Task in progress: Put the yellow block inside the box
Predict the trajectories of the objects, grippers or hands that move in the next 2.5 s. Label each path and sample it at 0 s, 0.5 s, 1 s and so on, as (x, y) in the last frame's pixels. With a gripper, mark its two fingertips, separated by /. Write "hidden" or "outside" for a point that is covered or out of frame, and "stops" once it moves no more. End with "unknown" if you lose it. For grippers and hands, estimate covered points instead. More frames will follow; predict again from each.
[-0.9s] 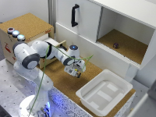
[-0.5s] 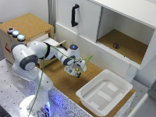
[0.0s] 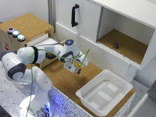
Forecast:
yellow block: (80, 65) (85, 68) (93, 76) (102, 84) (103, 86) (104, 88)
gripper: (81, 65)/(80, 62) (85, 67)/(85, 64) (94, 80)/(95, 76) (103, 85)/(103, 82) (104, 88)/(104, 85) (106, 88)/(105, 86)

